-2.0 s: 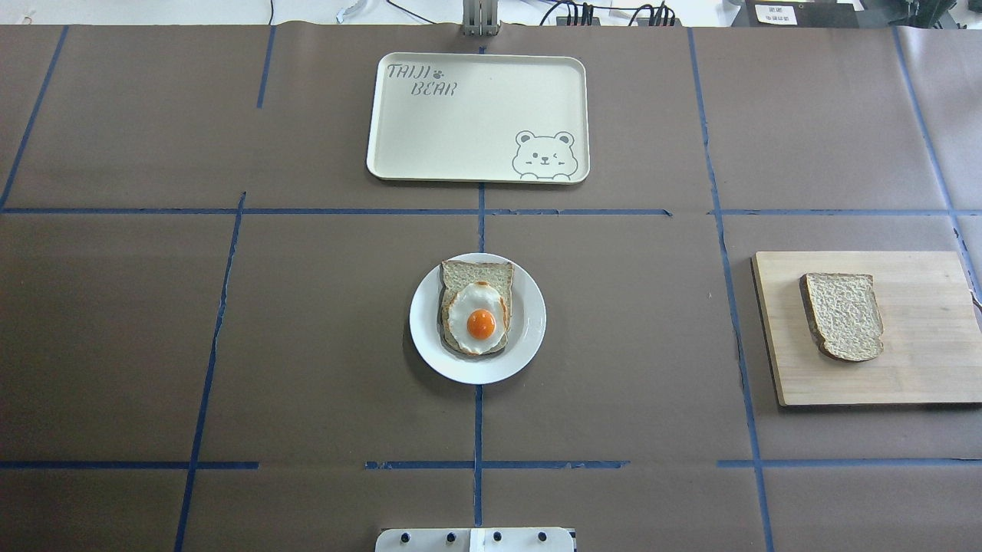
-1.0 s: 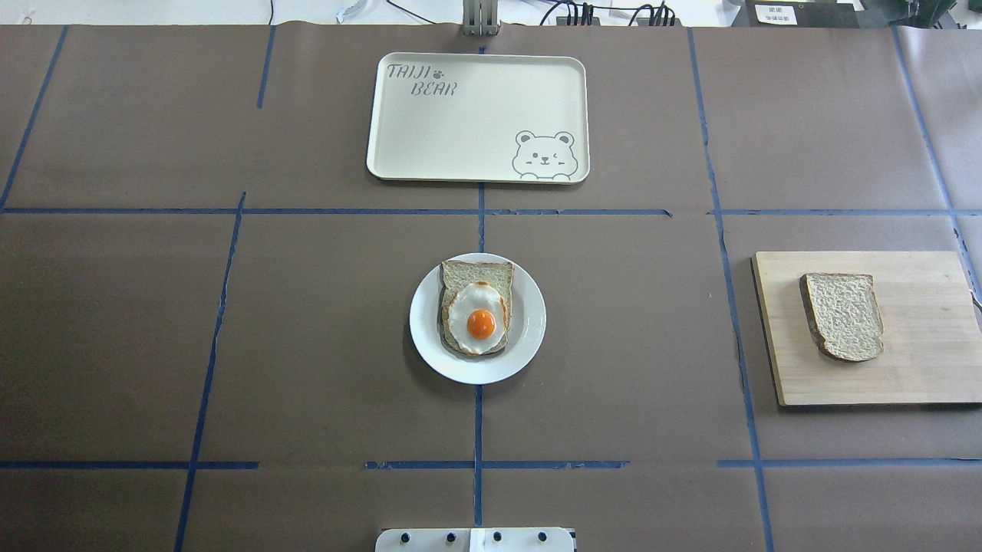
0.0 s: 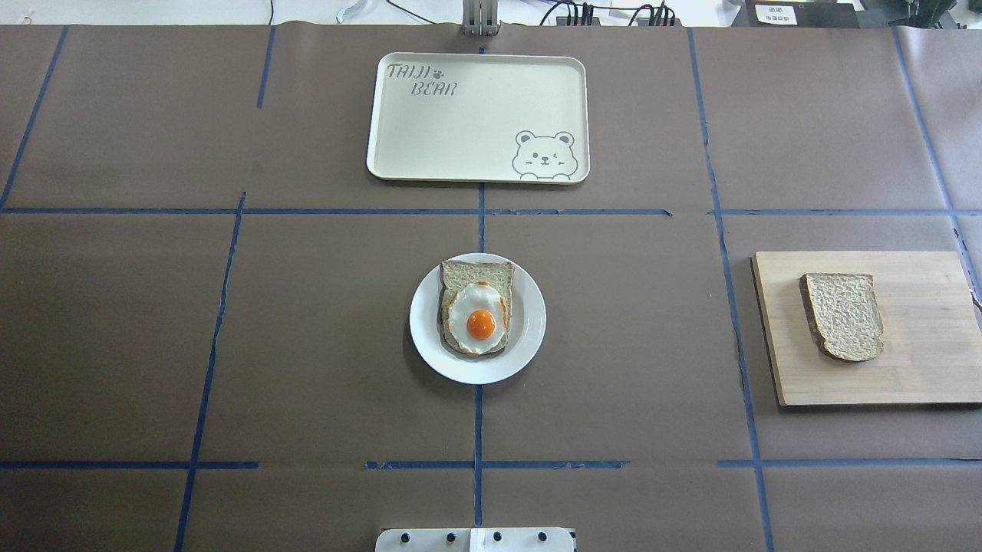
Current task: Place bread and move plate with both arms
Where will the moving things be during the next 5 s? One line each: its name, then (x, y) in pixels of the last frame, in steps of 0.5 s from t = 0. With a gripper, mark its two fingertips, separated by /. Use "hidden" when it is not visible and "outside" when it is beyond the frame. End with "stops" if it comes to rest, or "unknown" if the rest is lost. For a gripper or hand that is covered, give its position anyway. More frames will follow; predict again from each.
plain bread slice: (842, 316) (842, 316) (842, 316) (842, 316) (842, 316) (842, 316) (842, 316) (841, 316) (835, 317) (791, 305) (700, 266)
robot's right gripper: outside outside (944, 289)/outside (887, 296)/(934, 299) (859, 297)/(903, 300) (853, 303)/(890, 305) (863, 304)/(873, 304) (864, 303)/(869, 303) (865, 304)/(867, 304) (837, 295)/(839, 295) (741, 245)/(743, 246)

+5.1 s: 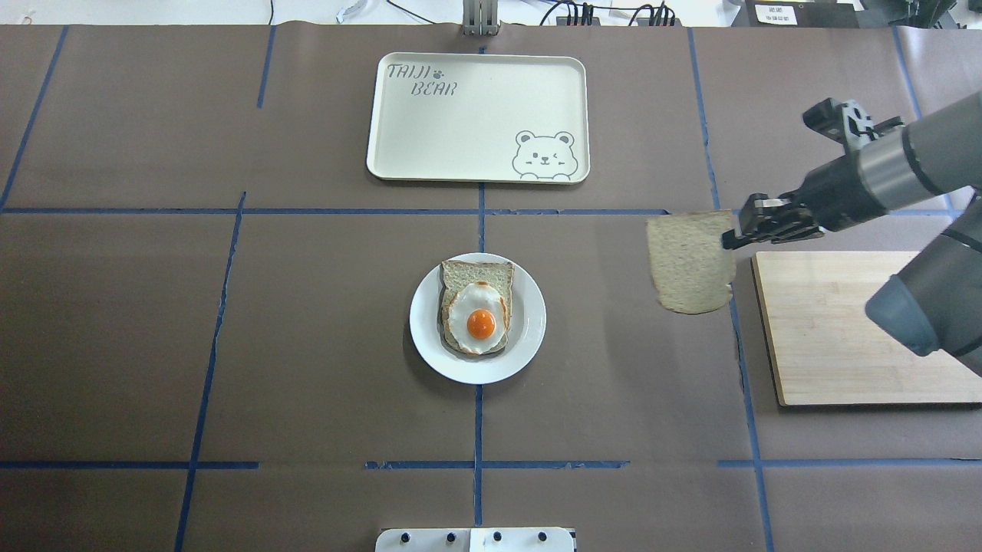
plain bread slice: (690, 262) (547, 274) (468, 289) (469, 297) (472, 304) stops
robot's left gripper: outside outside outside outside outside outside outside outside (157, 278)/(202, 261) (341, 309)/(383, 287) (374, 315)/(407, 293)
robot's right gripper: (726, 245)/(727, 245) (575, 255)/(577, 256) (501, 272)/(503, 272) (497, 287)/(498, 288) (505, 291)/(507, 291) (506, 293)/(511, 293) (504, 285)/(525, 289) (554, 249)/(603, 264) (681, 223)/(729, 247) (755, 227)/(802, 251) (768, 229)/(816, 252)

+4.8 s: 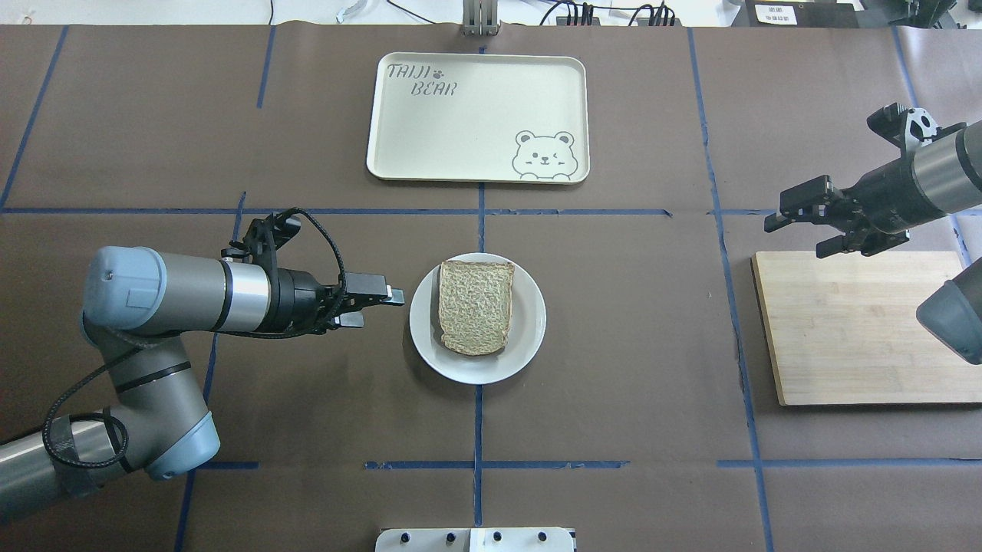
plain bread slice: (476, 307) (476, 307) (476, 307) (476, 307) (476, 307) (476, 306) (480, 304) (482, 272) (485, 237) (486, 193) (484, 129)
white round plate: (477, 319) (477, 319) (477, 319) (477, 319) (477, 319) (478, 319) (484, 316) (487, 285) (489, 253) (491, 210) (490, 146)
bread slice with fried egg: (476, 308) (476, 308) (476, 308) (476, 308) (476, 308) (476, 308) (481, 307) (483, 276) (485, 244) (486, 201) (484, 139)
robot's left gripper: (368, 317)/(404, 296) (388, 317)/(417, 295) (399, 321)/(425, 298) (407, 323)/(429, 305) (420, 326)/(436, 313) (430, 325)/(441, 317) (437, 327)/(445, 321) (446, 323)/(448, 321) (452, 293)/(453, 291) (448, 220)/(449, 218) (457, 155)/(458, 153)
robot's right gripper: (767, 228)/(814, 251) (768, 229)/(816, 252) (774, 235)/(822, 258) (779, 240)/(827, 263) (775, 242)/(824, 264) (774, 242)/(822, 265) (774, 242)/(822, 265) (775, 243)/(824, 266) (778, 244)/(827, 267) (786, 245)/(834, 268) (797, 243)/(845, 267)

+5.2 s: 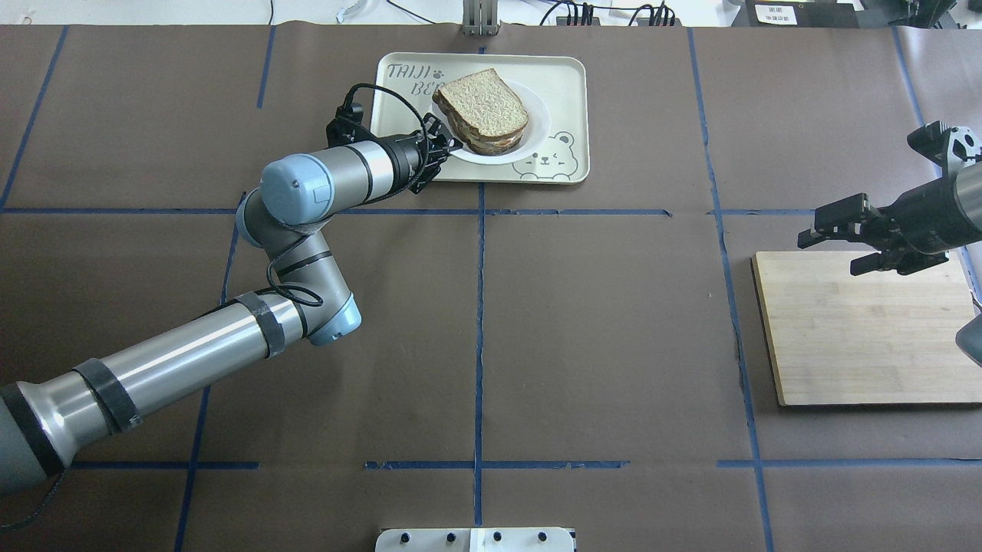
robot's left gripper: (461, 145)/(462, 142) (457, 139)/(458, 137) (448, 148)/(454, 131) (426, 151)/(434, 134) (373, 145)/(396, 121) (233, 152)/(276, 151) (25, 141)/(71, 160) outside outside outside outside
robot's right gripper: (800, 243)/(849, 267) (806, 241)/(855, 266) (807, 240)/(856, 265) (809, 238)/(857, 263) (826, 222)/(874, 249) (887, 205)/(936, 231) outside outside outside outside outside

